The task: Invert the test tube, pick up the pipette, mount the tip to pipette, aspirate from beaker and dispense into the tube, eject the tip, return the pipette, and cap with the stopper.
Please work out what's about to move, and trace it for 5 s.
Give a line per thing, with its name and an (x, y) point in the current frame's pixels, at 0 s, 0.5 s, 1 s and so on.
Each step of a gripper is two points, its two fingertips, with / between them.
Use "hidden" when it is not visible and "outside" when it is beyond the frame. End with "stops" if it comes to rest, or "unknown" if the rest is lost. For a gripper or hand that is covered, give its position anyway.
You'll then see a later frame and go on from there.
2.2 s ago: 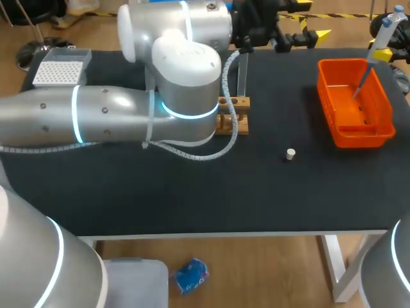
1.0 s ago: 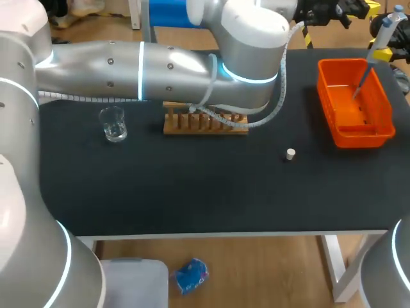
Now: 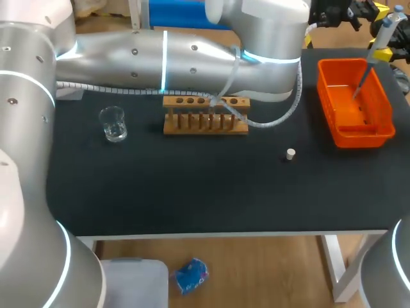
grey and blue pipette: (381, 44) (381, 44) (382, 44) (382, 46) (382, 47) (382, 48) (382, 44) (382, 43) (382, 43) (380, 45) (373, 48)
clear plastic pipette tip: (356, 92) (356, 92) (356, 93) (352, 96) (343, 104) (327, 111) (324, 112) stops
robot's left gripper: (389, 10)/(389, 10) (390, 12)/(390, 12) (391, 13)/(391, 13) (390, 18)/(390, 18) (390, 22)/(390, 22) (390, 24)/(390, 24) outside/(400, 1) outside outside outside outside/(360, 4)
robot's right gripper: (372, 53)/(367, 46) (372, 53)/(367, 46) (372, 53)/(367, 47) (371, 55)/(367, 49) (371, 57)/(367, 50) (371, 57)/(367, 51) (371, 53)/(367, 46) (372, 53)/(367, 46) (372, 53)/(367, 46) (371, 53)/(367, 47) (361, 56)/(356, 49)

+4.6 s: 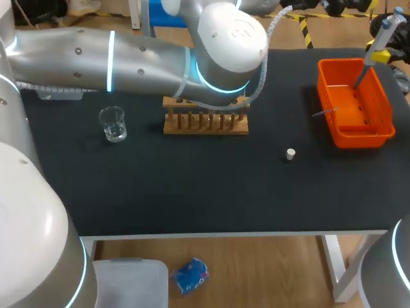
grey and blue pipette: (380, 46) (372, 48) (363, 54) (358, 59) (338, 81) (313, 100) (312, 102) (305, 108) (284, 107) (263, 105) (245, 104)
robot's left gripper: outside outside/(354, 7) outside/(331, 14) outside/(326, 19) (270, 19)/(289, 46) (243, 40)/(263, 65) (240, 41)/(260, 66) (240, 43)/(254, 73) (231, 59)/(244, 89) (227, 74)/(240, 103) (224, 80)/(236, 109)
robot's right gripper: (369, 55)/(365, 49) (360, 58)/(355, 51) (351, 67)/(345, 59) (348, 72)/(343, 65) (327, 97)/(321, 89) (300, 117)/(295, 108) (301, 117)/(296, 109) (293, 127)/(289, 118) (270, 127)/(267, 118) (250, 120)/(247, 112) (231, 120)/(228, 112)

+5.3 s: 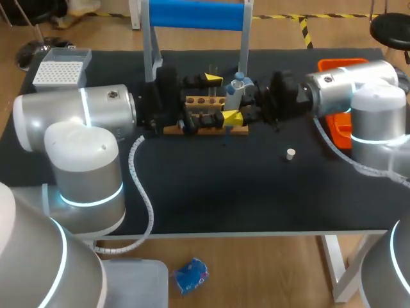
grey and blue pipette: (233, 103) (224, 101) (223, 101) (222, 101) (223, 101) (224, 102) (220, 99) (217, 96) (212, 71) (208, 47) (197, 34)
robot's left gripper: (223, 82)/(236, 111) (224, 82)/(237, 110) (226, 86)/(236, 106) (227, 90)/(234, 104) (227, 91)/(233, 103) (227, 94)/(231, 102) (228, 94)/(232, 102) (222, 87)/(227, 95) (201, 56)/(207, 61) (203, 27)/(211, 31) (200, 25)/(208, 29)
robot's right gripper: (221, 119)/(218, 111) (213, 118)/(210, 110) (210, 118)/(207, 110) (211, 118)/(208, 110) (211, 118)/(208, 110) (212, 119)/(209, 111) (213, 120)/(210, 112) (223, 127)/(213, 104) (254, 104)/(245, 77) (265, 84)/(257, 58) (265, 83)/(258, 57)

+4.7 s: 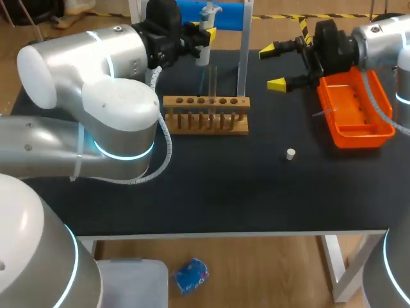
grey and blue pipette: (206, 37) (192, 33) (178, 28) hidden hidden hidden hidden hidden hidden (159, 30) (160, 30)
robot's left gripper: (206, 26)/(214, 30) (189, 22)/(197, 25) (175, 15)/(183, 16) (167, 10)/(175, 12) (163, 8)/(171, 9) (162, 8)/(170, 9) (161, 8)/(170, 9) (159, 8)/(167, 9) (156, 6)/(165, 6) (155, 8)/(164, 8) (155, 12)/(164, 12)
robot's right gripper: (265, 84)/(257, 58) (260, 75)/(258, 50) (242, 63)/(248, 43) (224, 51)/(235, 34) (208, 45)/(220, 30) (202, 41)/(215, 26) (204, 38)/(219, 23) (201, 35)/(216, 22) stops

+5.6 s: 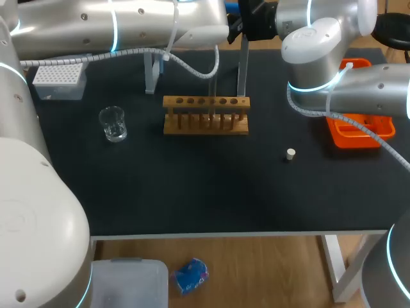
robot's left gripper: (157, 15)/(165, 15) (157, 16)/(166, 16) (156, 17)/(168, 17) (158, 18)/(171, 18) (167, 25)/(181, 26) (182, 39)/(195, 43) (184, 45)/(205, 63) (183, 46)/(202, 65) (189, 49)/(203, 72) (188, 48)/(200, 66) (191, 48)/(198, 65)
robot's right gripper: (200, 35)/(215, 22) (200, 35)/(215, 22) (200, 35)/(215, 22) (200, 35)/(215, 22) (200, 36)/(215, 22) (211, 48)/(223, 31) (237, 60)/(245, 40) (239, 60)/(247, 40) (260, 80)/(265, 59) (273, 92)/(278, 71) (279, 99)/(282, 77)

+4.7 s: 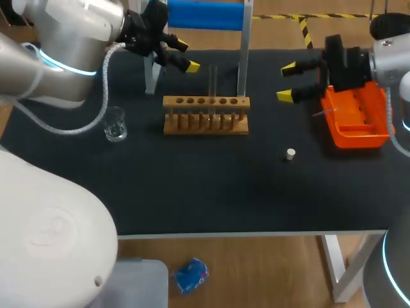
robot's left gripper: (188, 49)/(198, 66) (191, 48)/(197, 64) (190, 47)/(200, 64) (191, 51)/(201, 69) (196, 55)/(206, 73) (200, 59)/(210, 78) (203, 62)/(212, 81) (206, 64)/(215, 83) stops
robot's right gripper: (275, 95)/(279, 74) (279, 99)/(283, 77) (282, 103)/(287, 81) (293, 117)/(299, 96) (296, 126)/(303, 104) (297, 125)/(304, 104) (301, 135)/(309, 112) (308, 157)/(317, 134) (297, 161)/(310, 142) (292, 159)/(300, 148) (287, 156)/(293, 148)

